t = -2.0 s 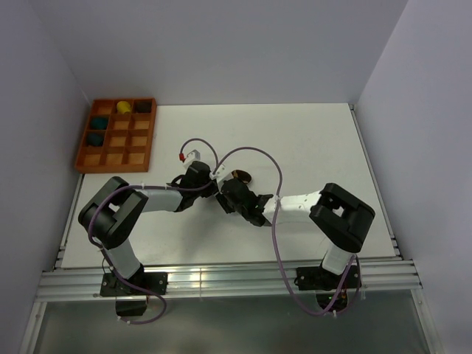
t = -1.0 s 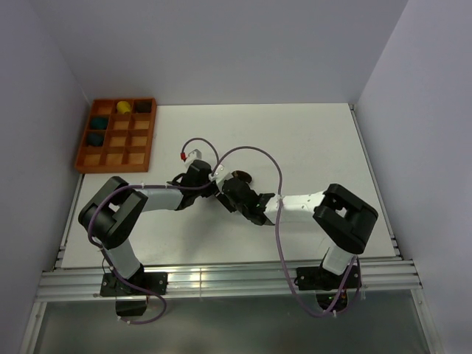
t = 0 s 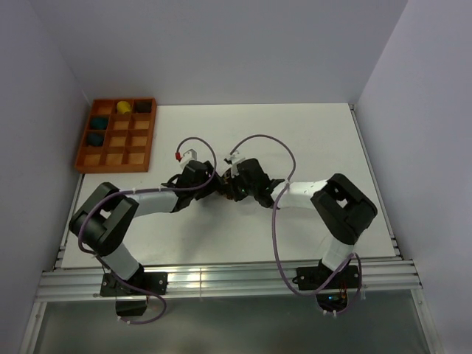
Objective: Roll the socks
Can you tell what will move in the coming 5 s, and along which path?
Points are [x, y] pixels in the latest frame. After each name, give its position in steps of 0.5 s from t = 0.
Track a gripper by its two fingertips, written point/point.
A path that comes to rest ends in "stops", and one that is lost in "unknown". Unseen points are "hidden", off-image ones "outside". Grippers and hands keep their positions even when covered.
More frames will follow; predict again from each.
robot's left gripper: [209, 189]/[224, 181] [206, 190]/[221, 181] [208, 189]/[222, 181] [211, 183]/[222, 176] [218, 181]/[221, 179] [220, 183]/[224, 181] [220, 184]/[224, 182] [220, 185]/[224, 183] [218, 184]/[222, 182] [207, 186]/[221, 181] [200, 187]/[216, 179]
robot's right gripper: [229, 191]/[229, 191] [229, 188]/[229, 188] [228, 187]/[228, 187] [229, 187]/[229, 187] [230, 187]/[231, 187] [233, 191]/[241, 188] [229, 195]/[238, 187] [223, 197]/[232, 188] [226, 192]/[228, 190] [225, 192]/[225, 192] [228, 185]/[228, 185]

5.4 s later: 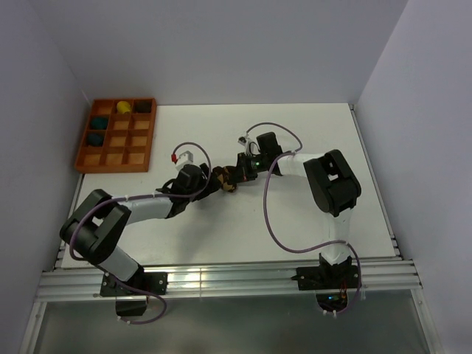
brown argyle socks: [226, 178] [227, 178] [227, 178] [227, 178] [229, 184] [228, 185] [227, 185] [228, 185] [226, 187] [221, 190] [222, 191]
robot's left gripper: [205, 189]/[220, 182] [210, 185]/[222, 177] [211, 184]/[222, 174] [217, 179]/[223, 174] [222, 182]/[225, 181] [221, 184]/[224, 183] [221, 185]/[224, 183] [218, 184]/[222, 182] [203, 187]/[221, 179] [195, 189]/[210, 181] [200, 197]/[215, 190]
robot's right gripper: [229, 184]/[229, 184] [230, 183]/[230, 183] [230, 183]/[230, 183] [230, 184]/[230, 184] [229, 192]/[236, 189] [232, 198]/[241, 191] [225, 198]/[234, 189] [228, 192]/[228, 192] [228, 191]/[228, 191] [225, 196]/[225, 196] [226, 195]/[227, 195]

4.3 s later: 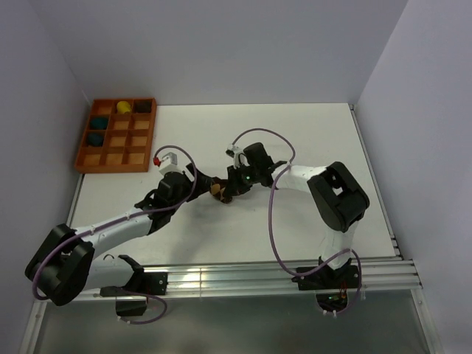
robot's left gripper: [194, 186]/[211, 178] [198, 196]/[213, 189] [206, 193]/[220, 185] [212, 190]/[220, 184] [216, 189]/[220, 186] [216, 188]/[221, 186] [216, 188]/[220, 185] [208, 191]/[222, 183] [196, 189]/[211, 179] [200, 195]/[214, 185] [208, 191]/[221, 181]
robot's right gripper: [225, 195]/[225, 195] [226, 195]/[226, 195] [226, 195]/[227, 195] [226, 195]/[227, 195] [227, 197]/[234, 193] [223, 196]/[233, 187] [223, 201]/[230, 193] [226, 196]/[226, 196] [225, 191]/[225, 191] [222, 195]/[223, 195] [221, 196]/[221, 196]

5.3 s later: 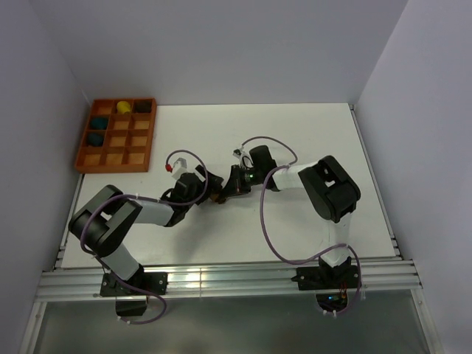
brown argyle socks: [218, 191] [218, 191] [219, 191] [219, 191] [219, 191] [218, 190] [212, 192] [178, 165] [140, 147] stops
robot's left gripper: [209, 190]/[222, 179] [210, 190]/[224, 180] [210, 192]/[225, 183] [211, 192]/[226, 184] [213, 191]/[223, 185] [219, 187]/[222, 186] [214, 188]/[218, 186] [176, 161]/[181, 158] [127, 141]/[130, 138] [126, 149]/[130, 146] [134, 144]/[138, 140]
robot's right gripper: [221, 196]/[222, 196] [222, 196]/[223, 196] [223, 195]/[224, 196] [223, 195]/[224, 196] [224, 195]/[224, 196] [225, 194]/[229, 196] [259, 179]/[271, 178] [299, 174]/[325, 175] [308, 178]/[335, 179] [306, 180]/[332, 181] [305, 181]/[331, 181]

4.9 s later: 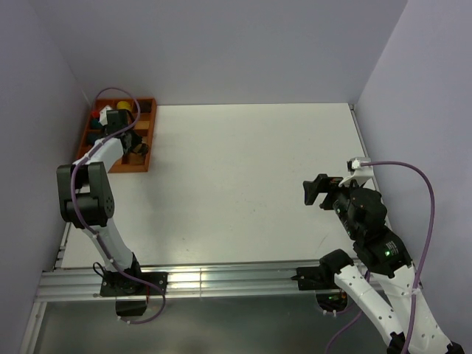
brown argyle socks: [139, 149] [137, 150] [137, 150] [137, 150] [136, 151] [134, 154] [134, 154] [134, 154] [133, 155] [132, 156] [131, 159]
robot's left gripper: [134, 144]/[137, 141] [133, 147]/[136, 143] [133, 147]/[136, 144] [132, 148]/[135, 144] [130, 148]/[134, 144] [128, 151]/[132, 148] [129, 152]/[132, 149] [130, 156]/[133, 152] [132, 160]/[135, 156] [132, 160]/[135, 157] [125, 166]/[136, 157]

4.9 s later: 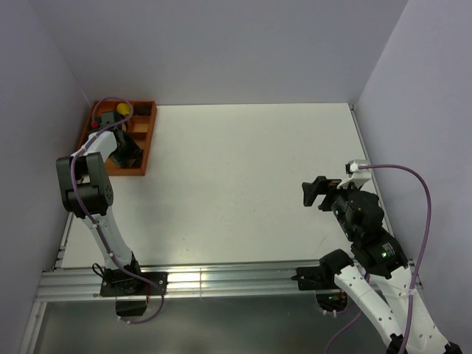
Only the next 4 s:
robot's left gripper: [126, 165]/[136, 157] [121, 157]/[131, 150] [130, 150]/[136, 145] [134, 152]/[139, 149] [133, 152]/[139, 148] [118, 129]/[130, 118] [46, 128]/[73, 107] [8, 189]/[37, 164] [6, 205]/[33, 178]
robot's right gripper: [304, 182]/[330, 182] [304, 182]/[329, 182] [303, 183]/[329, 182] [303, 183]/[329, 183] [303, 183]/[329, 183] [305, 183]/[331, 183] [340, 176]/[370, 180] [357, 181]/[388, 187] [356, 183]/[387, 187]

